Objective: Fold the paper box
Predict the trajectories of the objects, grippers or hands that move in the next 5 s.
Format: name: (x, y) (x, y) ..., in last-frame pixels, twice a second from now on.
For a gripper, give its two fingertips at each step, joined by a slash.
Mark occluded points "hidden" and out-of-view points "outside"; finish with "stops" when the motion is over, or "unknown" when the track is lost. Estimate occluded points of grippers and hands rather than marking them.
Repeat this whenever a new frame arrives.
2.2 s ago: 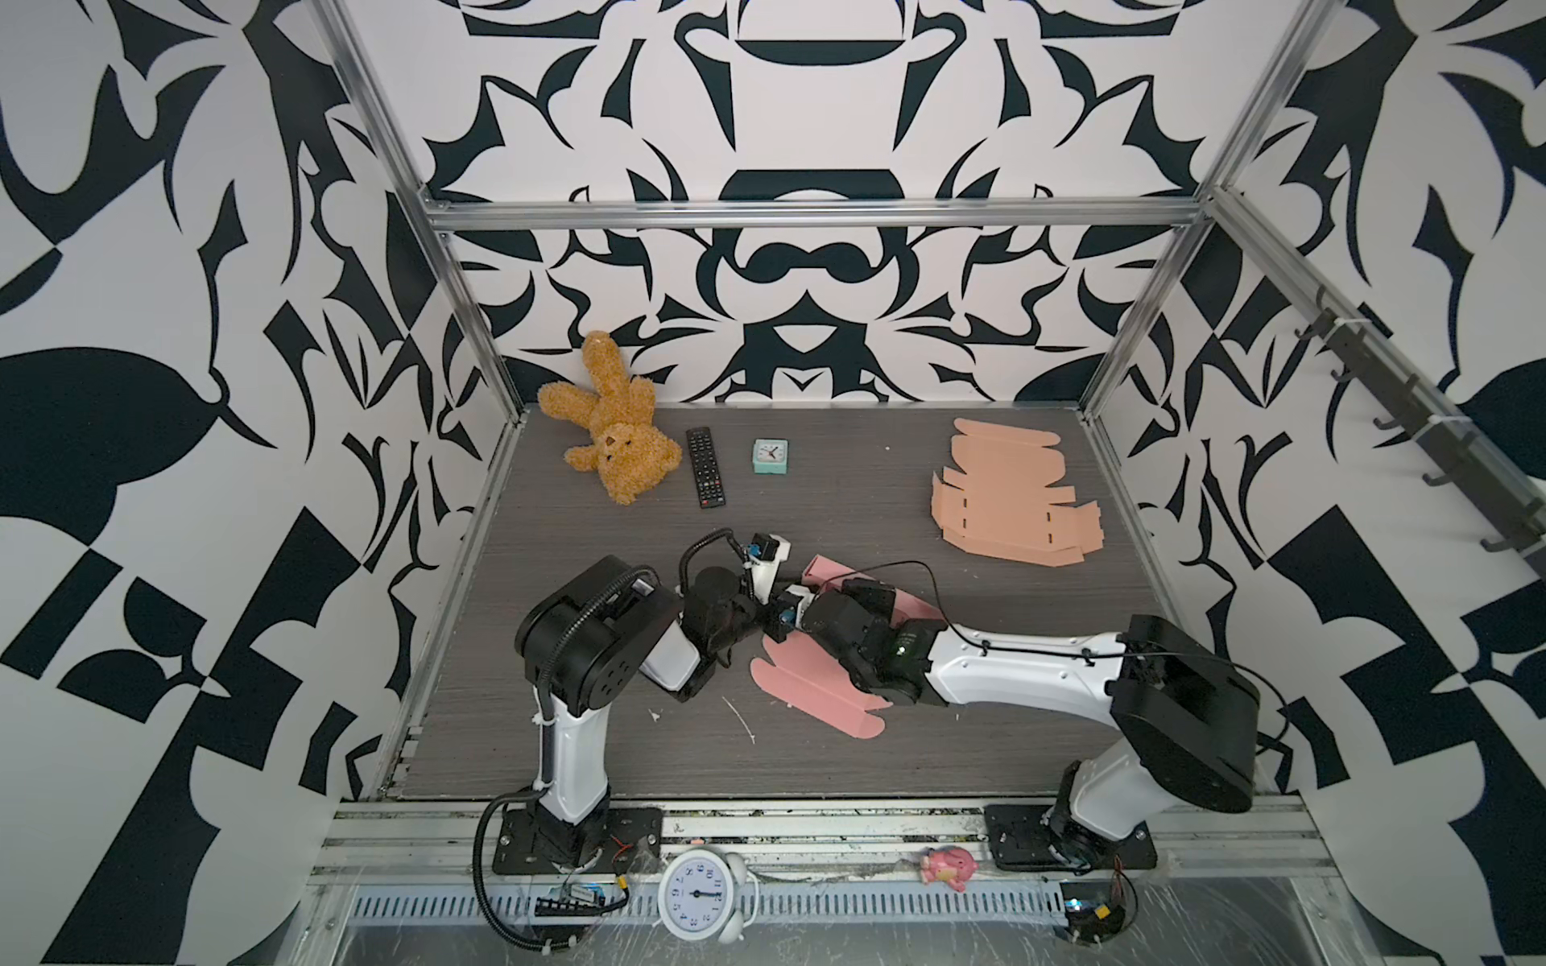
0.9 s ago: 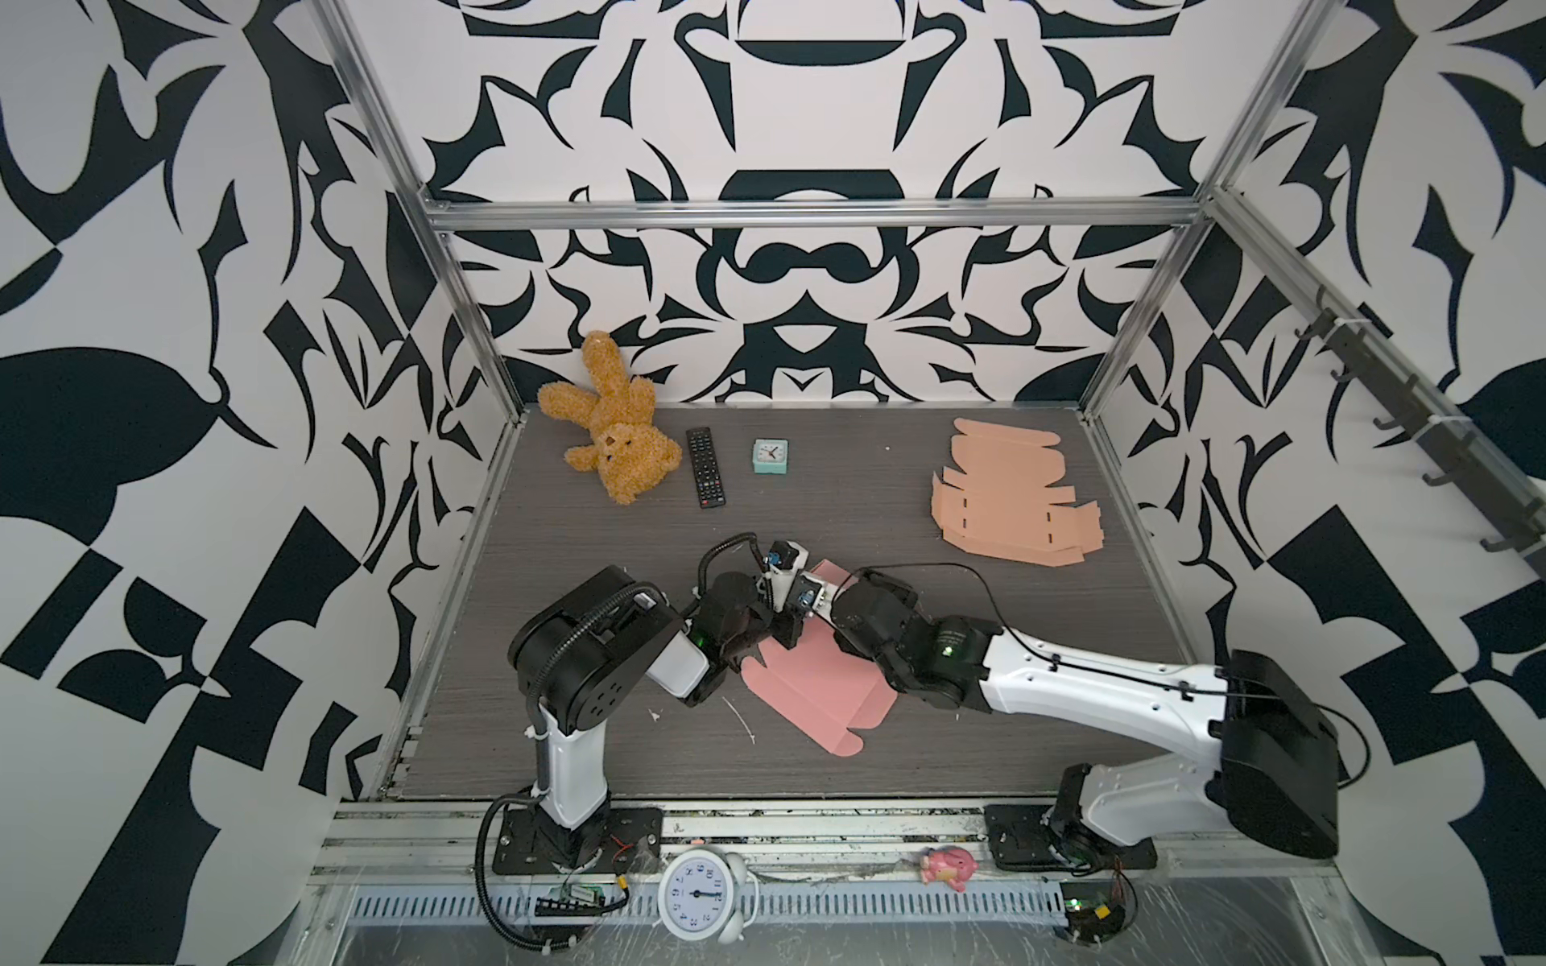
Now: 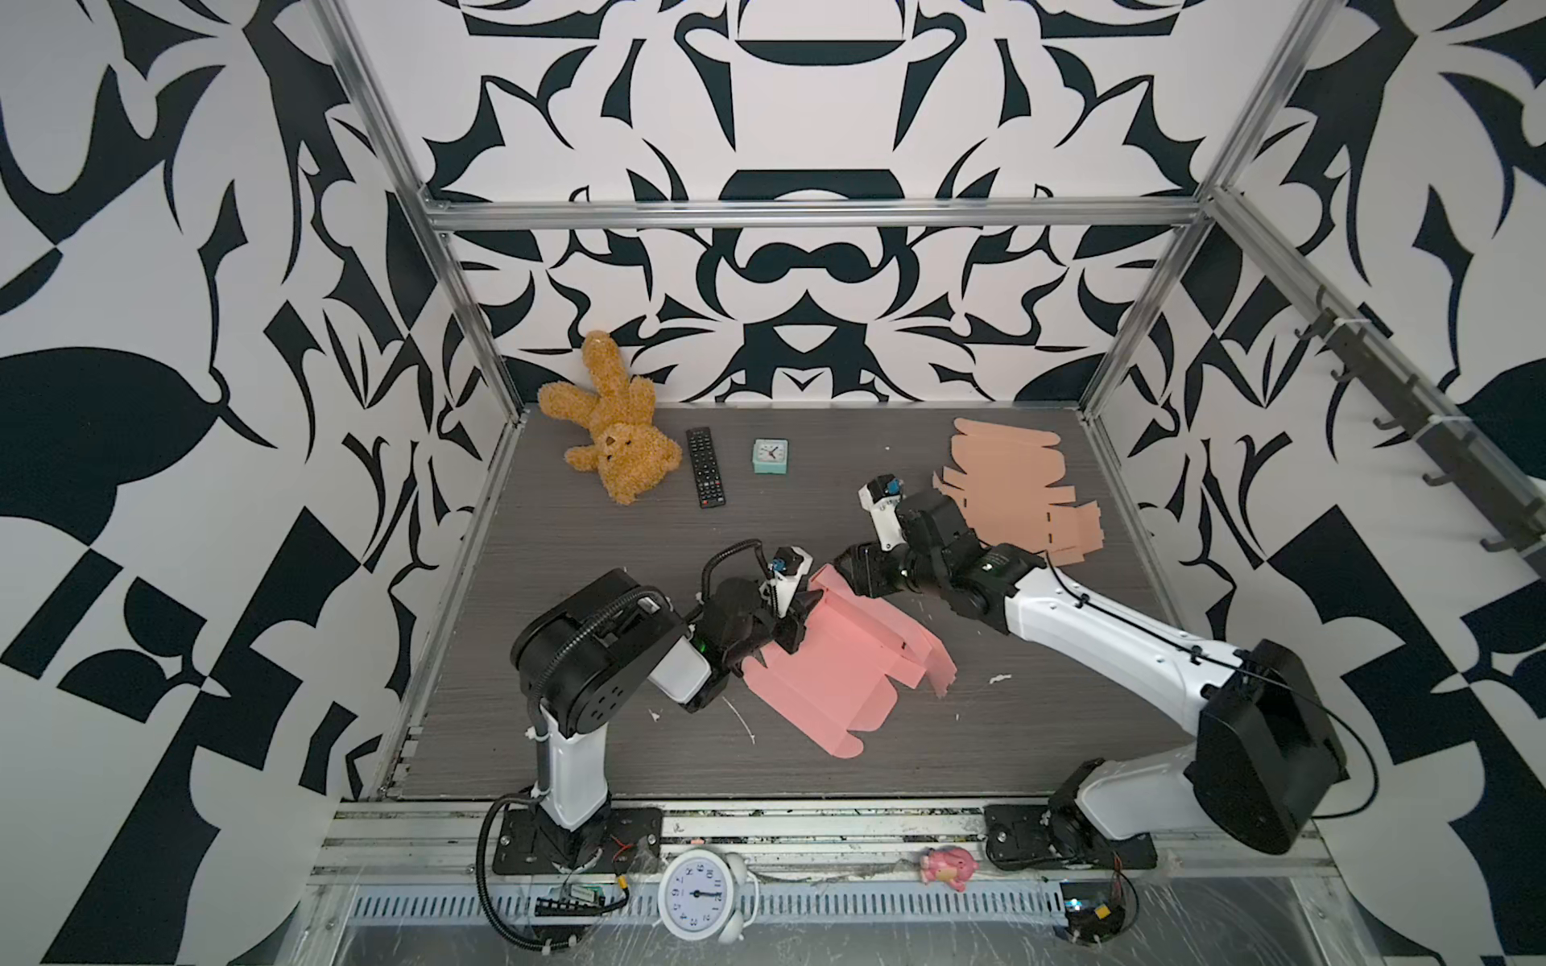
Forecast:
robot's right gripper: (837, 562)/(868, 556) (829, 577)/(857, 577) (824, 582)/(847, 584) (830, 587)/(850, 591) (831, 589)/(851, 593) (831, 588)/(850, 593) (834, 594)/(853, 599) (834, 594)/(854, 599) (836, 596)/(856, 601) (840, 598)/(865, 603) (882, 581)/(905, 578)

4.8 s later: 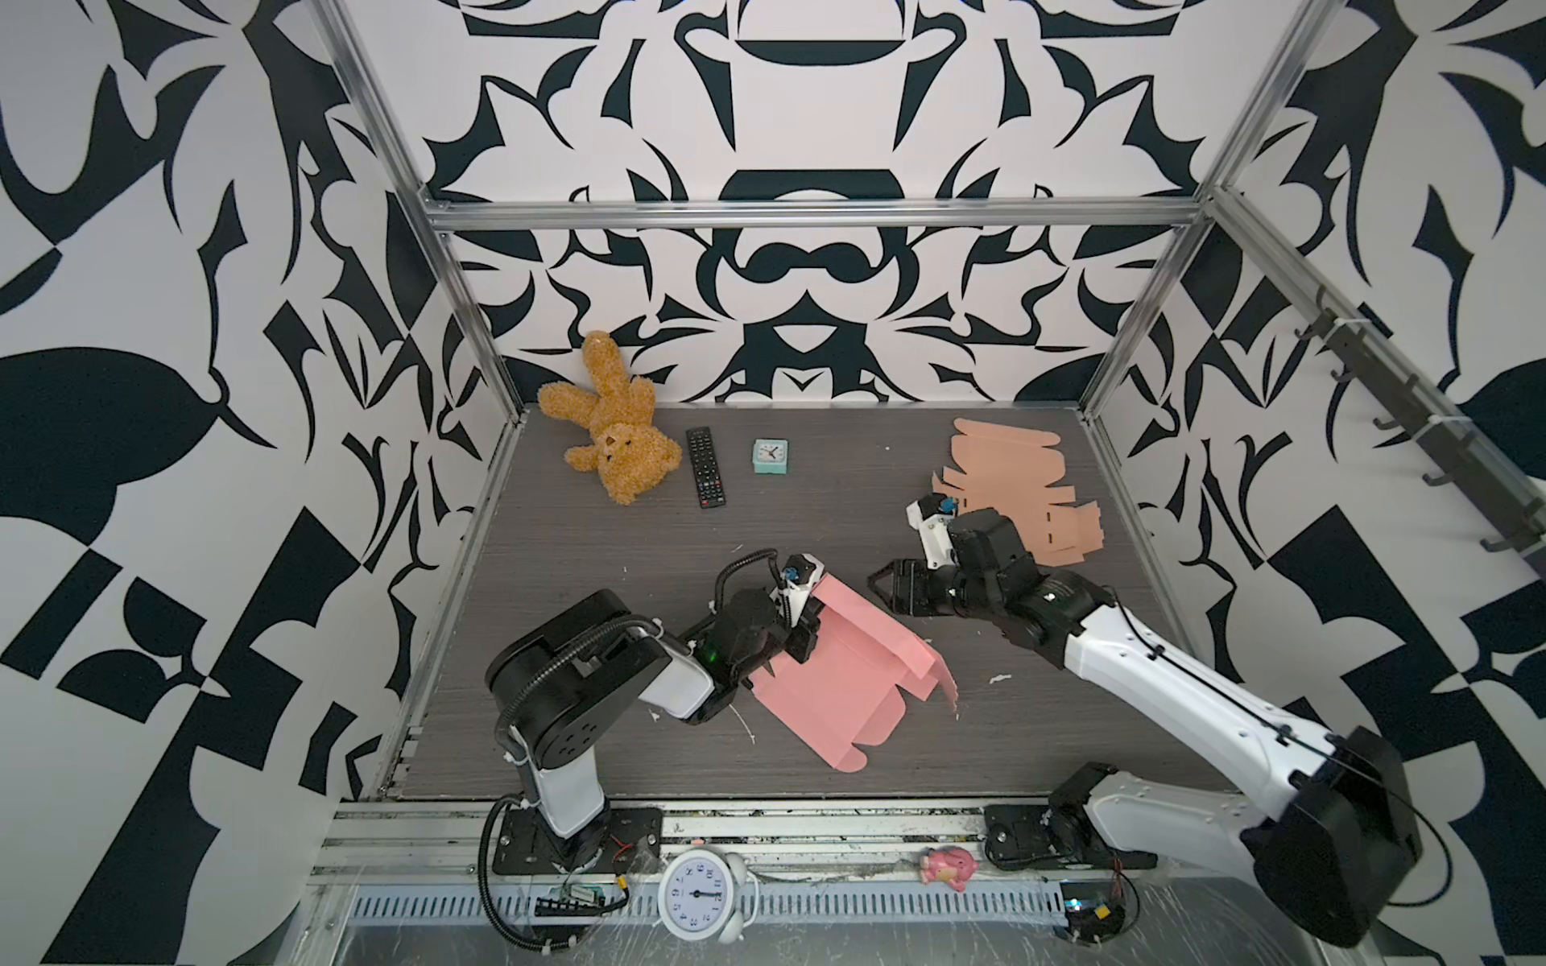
pink paper box: (848, 669) (844, 663) (837, 661) (831, 654) (829, 636) (827, 620) (820, 610) stops
robot's left gripper: (823, 594)/(827, 597) (808, 595)/(812, 596) (788, 593)/(793, 595) (783, 591)/(788, 592) (782, 586)/(786, 586) (759, 559)/(764, 559) stops
robot's right gripper: (869, 582)/(898, 583) (891, 594)/(903, 590) (905, 594)/(908, 593) (898, 600)/(900, 599) (883, 597)/(886, 596) (892, 602)/(896, 600) (889, 608)/(892, 606) (885, 599)/(887, 597) (871, 588)/(872, 588) (860, 586)/(862, 585) (855, 583)/(861, 580)

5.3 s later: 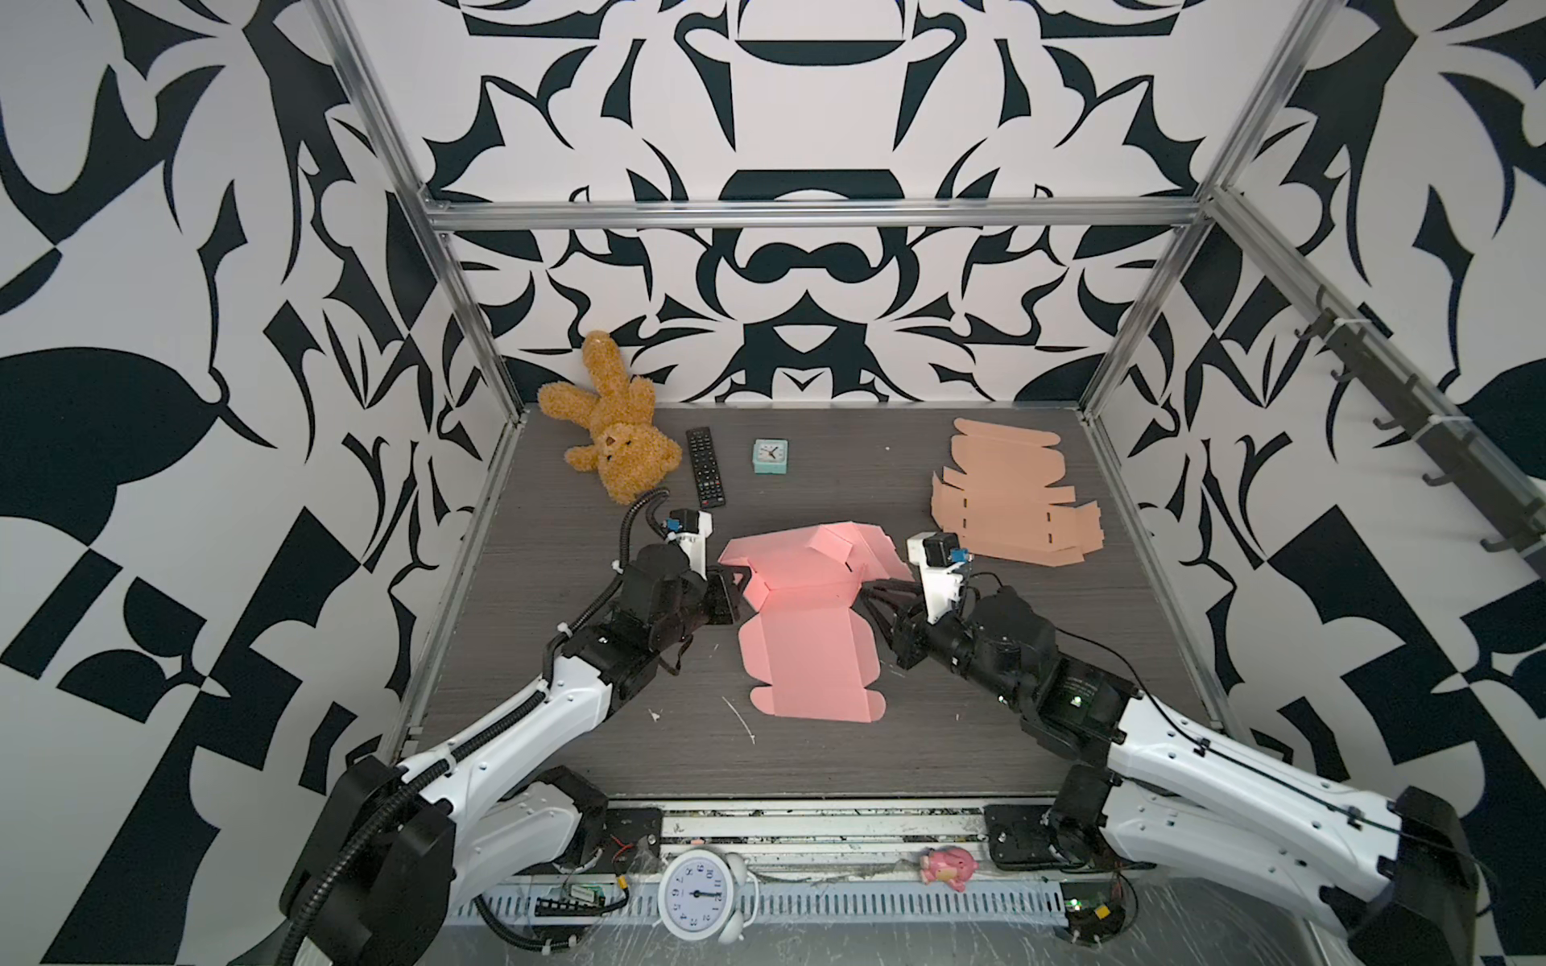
pink paper box: (812, 618) (794, 612) (784, 615) (780, 621) (780, 628) (780, 631) (780, 635) (782, 631) (788, 627) (791, 622) (794, 615)
robot's right gripper: (861, 592)/(874, 585) (876, 595)/(900, 580) (881, 573)/(908, 557) (855, 581)/(878, 561) (839, 594)/(857, 574) (829, 587)/(842, 571) (821, 590)/(833, 576) (801, 591)/(820, 573) (795, 573)/(818, 556) (796, 555)/(815, 541) (802, 536)/(811, 529)

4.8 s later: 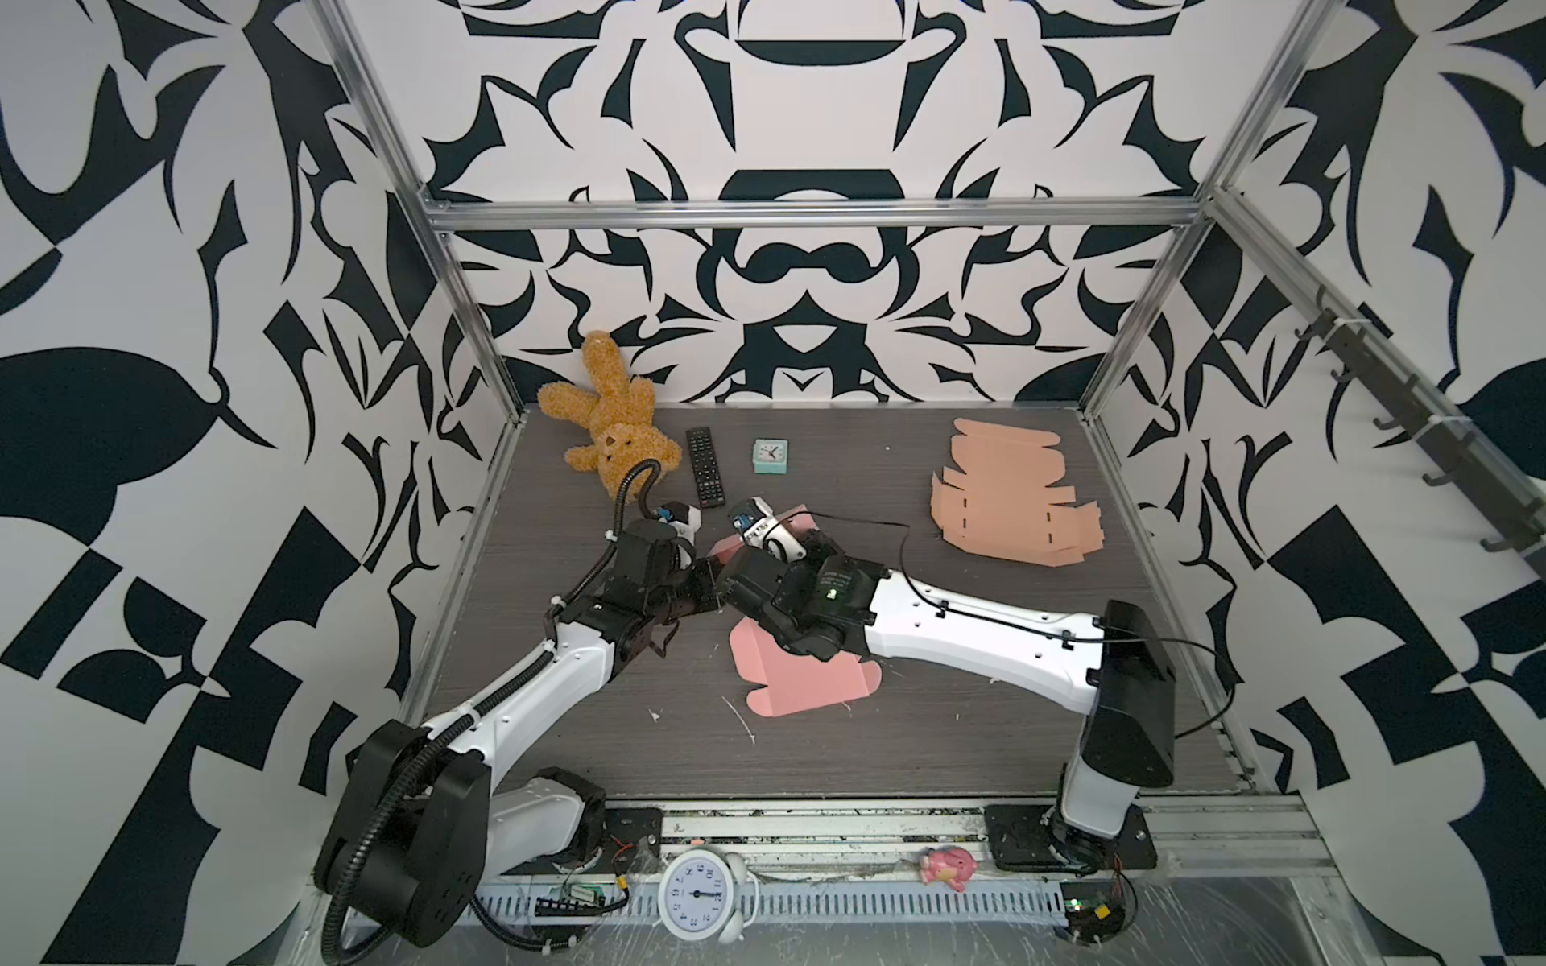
pink paper box: (792, 618) (797, 611) (797, 611) (800, 611) (793, 616) (787, 620) (798, 629) (809, 646) (813, 659) stops
robot's left gripper: (733, 575)/(737, 574) (732, 575)/(736, 575) (733, 575)/(736, 574) (732, 574)/(736, 573) (728, 575)/(732, 574) (730, 573)/(734, 572) (753, 560)/(757, 561) (782, 579)/(787, 582) (798, 585)/(803, 588) stops
robot's right gripper: (799, 546)/(813, 534) (805, 528)/(807, 527) (806, 533)/(813, 526) (808, 527)/(809, 525) (796, 547)/(810, 534) (786, 581)/(821, 556) (829, 579)/(877, 558) (831, 567)/(874, 551) (819, 591)/(858, 579) (825, 601)/(865, 591) (823, 607)/(860, 597)

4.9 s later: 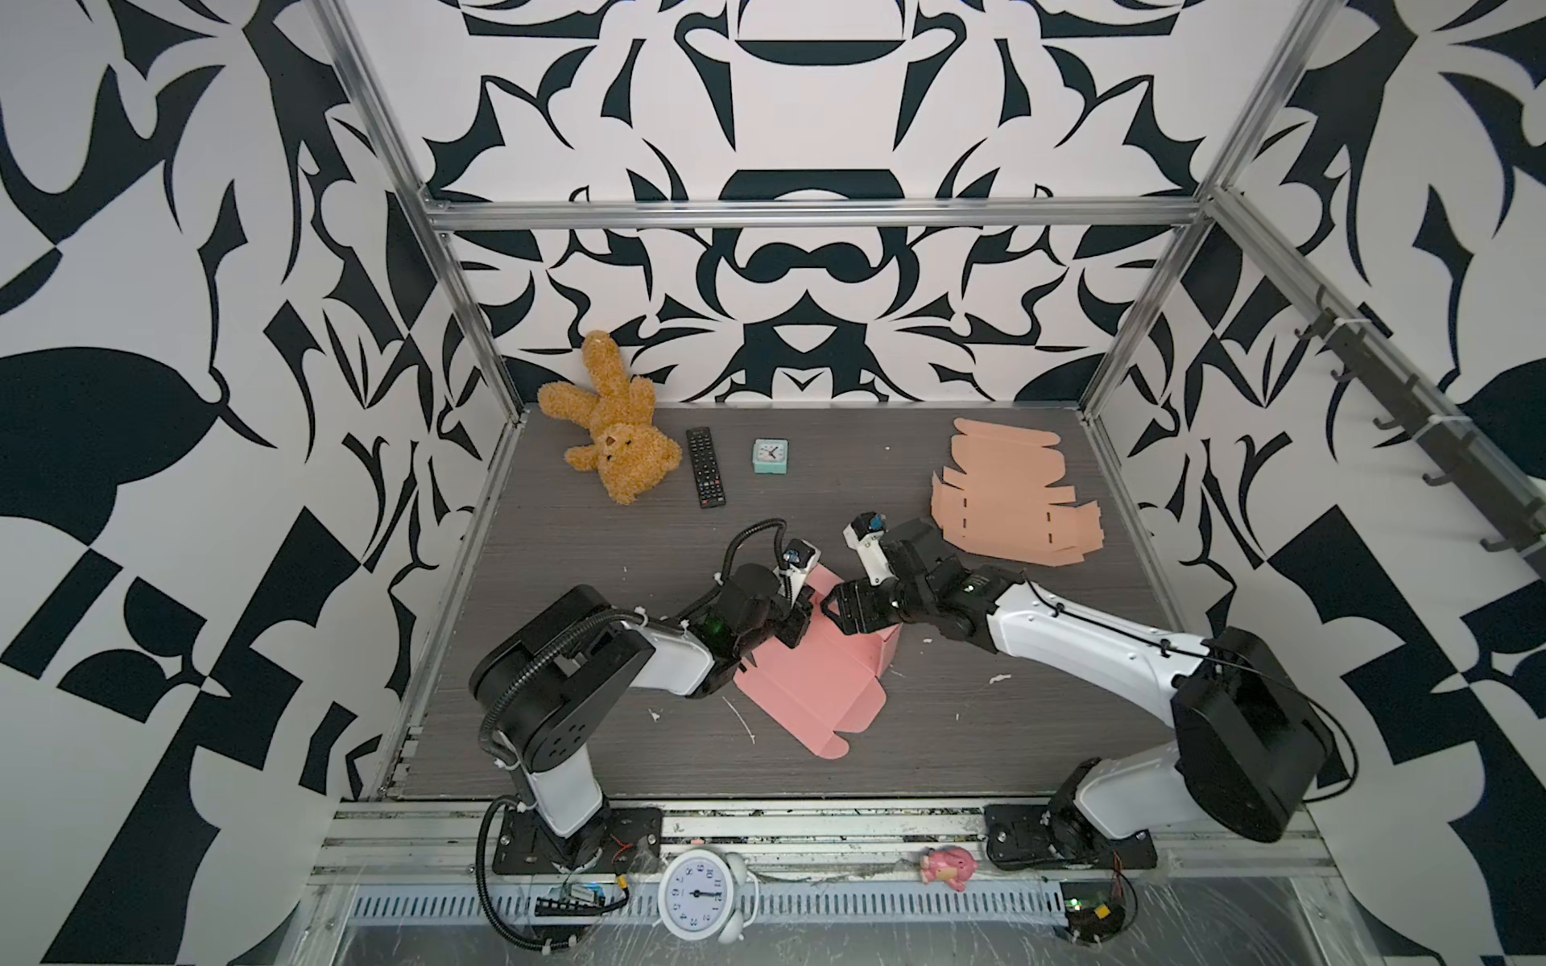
pink paper box: (816, 659) (816, 659) (819, 659) (820, 656) (825, 650) (829, 642) (829, 634) (829, 625) (828, 617) stops
robot's left gripper: (808, 584)/(813, 588) (806, 583)/(815, 589) (803, 590)/(820, 602) (789, 605)/(810, 619) (772, 611)/(797, 620) (748, 624)/(774, 626) (726, 649)/(759, 641) (736, 652)/(771, 638) (736, 658)/(770, 643) (755, 650)/(778, 635) (762, 644)/(773, 636)
robot's right gripper: (822, 607)/(860, 596) (826, 609)/(863, 598) (832, 610)/(867, 600) (834, 609)/(868, 600) (842, 605)/(870, 598) (853, 597)/(877, 595) (863, 591)/(884, 593) (872, 596)/(893, 599) (880, 604)/(901, 608) stops

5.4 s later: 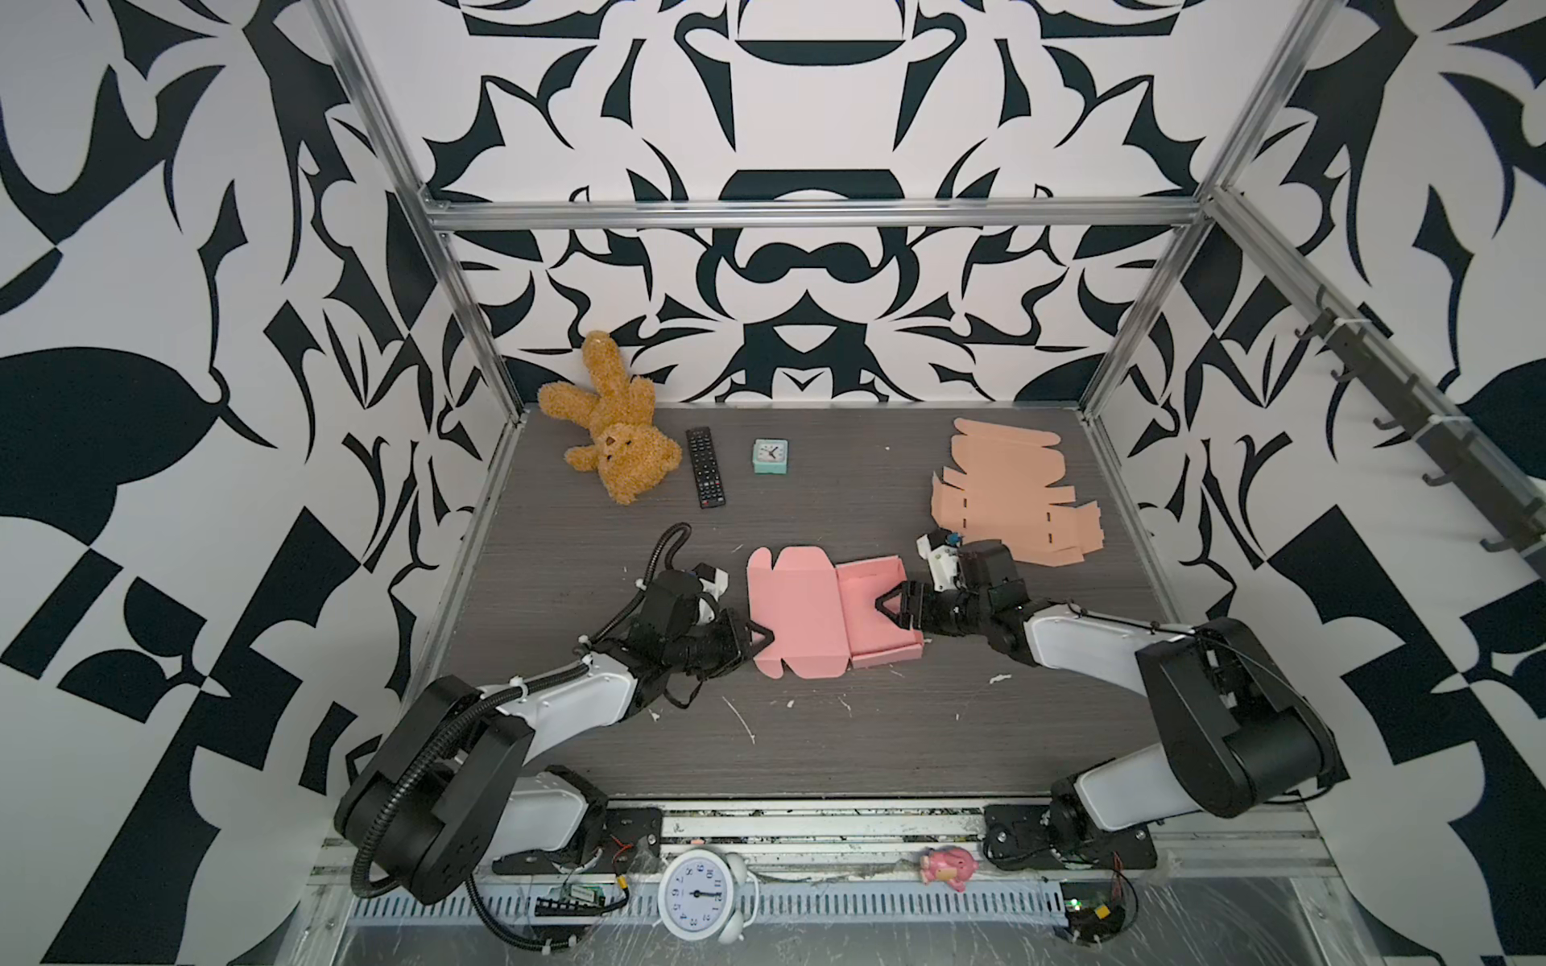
pink paper box: (833, 613) (838, 611) (841, 611) (836, 616) (826, 628) (812, 640) (806, 642) (803, 640) (797, 638) stops
robot's left gripper: (764, 641)/(772, 635) (767, 636)/(772, 633) (775, 620)/(779, 619) (776, 623)/(780, 622) (770, 616)/(774, 617) (758, 615)/(762, 617) (751, 615)/(755, 616) (744, 611)/(747, 612) (741, 607)/(745, 608) (740, 597)/(744, 598) (712, 591)/(753, 598)
robot's right gripper: (878, 603)/(907, 609) (890, 601)/(923, 605) (900, 595)/(933, 593) (874, 571)/(897, 558) (834, 539)/(846, 520) (813, 564)/(822, 540) (811, 573)/(819, 551) (808, 573)/(813, 559) (809, 573)/(811, 566) (810, 577)/(810, 576) (822, 568)/(822, 567)

